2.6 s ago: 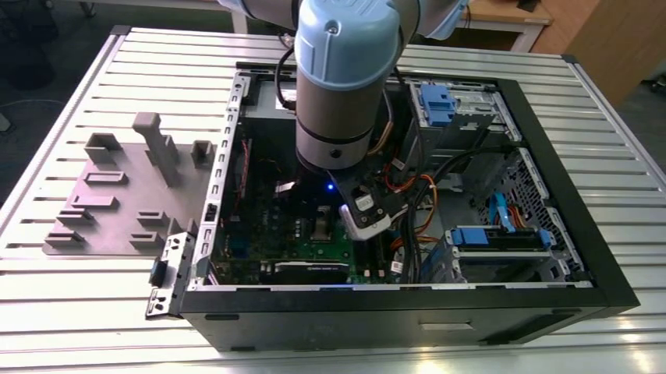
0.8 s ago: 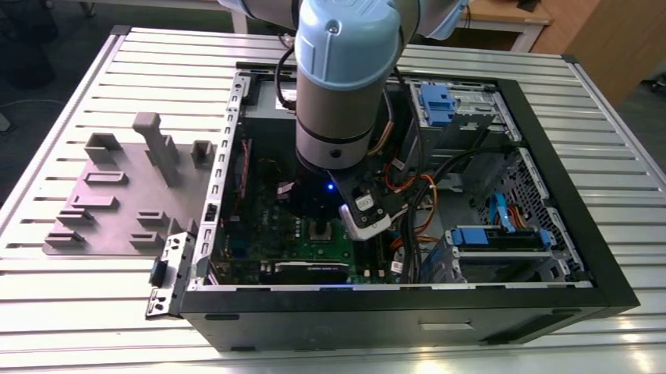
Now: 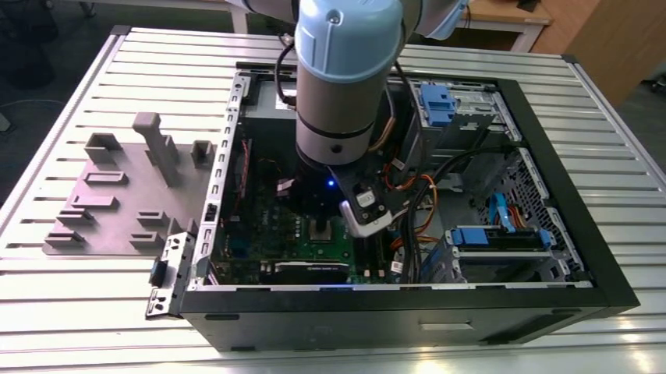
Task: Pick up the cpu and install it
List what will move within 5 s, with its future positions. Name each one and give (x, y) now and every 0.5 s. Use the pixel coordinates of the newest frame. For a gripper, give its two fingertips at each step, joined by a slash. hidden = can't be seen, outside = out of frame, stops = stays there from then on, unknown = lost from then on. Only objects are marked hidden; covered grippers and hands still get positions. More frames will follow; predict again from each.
gripper: (325, 227)/(325, 227) (326, 223)/(325, 223) (326, 220)/(326, 220) (326, 217)/(326, 217) (327, 213)/(326, 213) (327, 207)/(327, 207) stops

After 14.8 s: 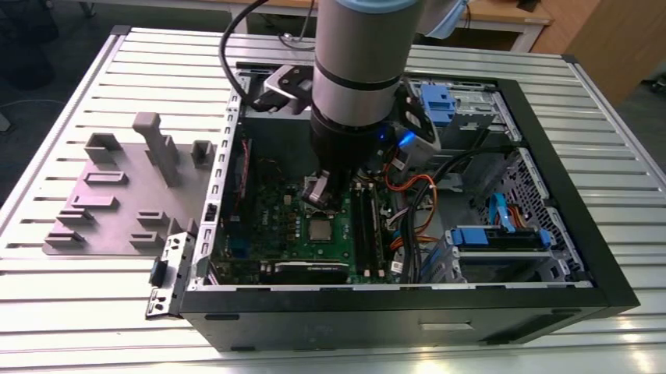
gripper: (336, 208)/(336, 208) (336, 203)/(336, 203) (336, 198)/(335, 198) (335, 198)/(335, 199) (335, 198)/(335, 199) (335, 198)/(335, 199) (335, 198)/(335, 198) (336, 197)/(335, 197) (337, 197)/(337, 197) (344, 196)/(344, 197) (347, 192)/(347, 192)

